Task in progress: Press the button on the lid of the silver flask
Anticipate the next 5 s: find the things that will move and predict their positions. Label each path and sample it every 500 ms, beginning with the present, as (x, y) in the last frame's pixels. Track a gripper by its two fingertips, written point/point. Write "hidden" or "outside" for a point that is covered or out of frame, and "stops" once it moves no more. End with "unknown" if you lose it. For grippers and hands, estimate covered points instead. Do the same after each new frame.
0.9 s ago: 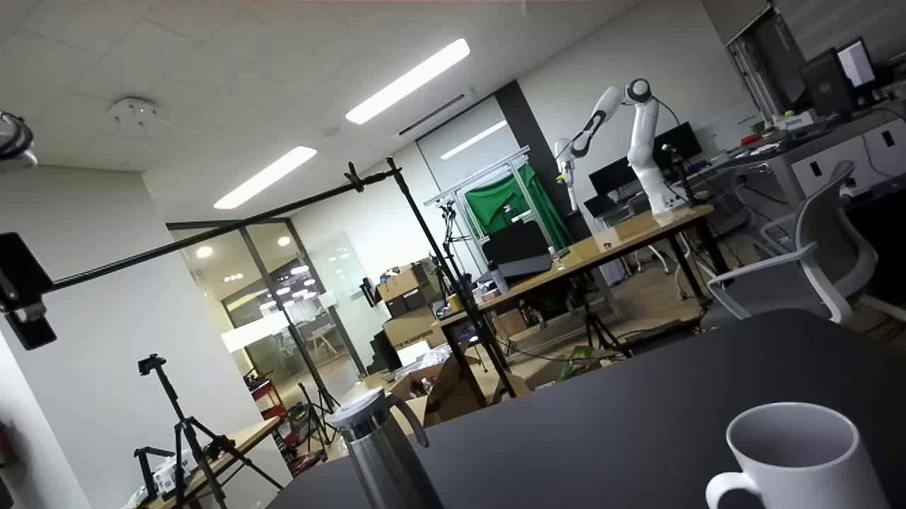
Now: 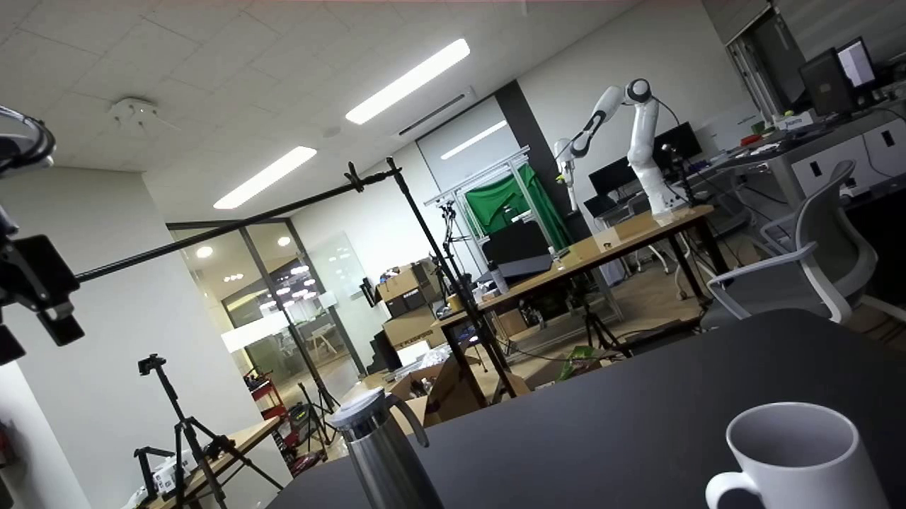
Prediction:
robot gripper: (71, 341)/(10, 361) (195, 356)/(170, 364) (268, 376)/(263, 379) (295, 384)/(290, 387) (322, 392)/(317, 395) (347, 400)/(343, 403) (351, 403)/(347, 406) (350, 401)/(346, 404) (345, 386)/(341, 389) (301, 345)/(293, 350) (253, 324)/(221, 342)

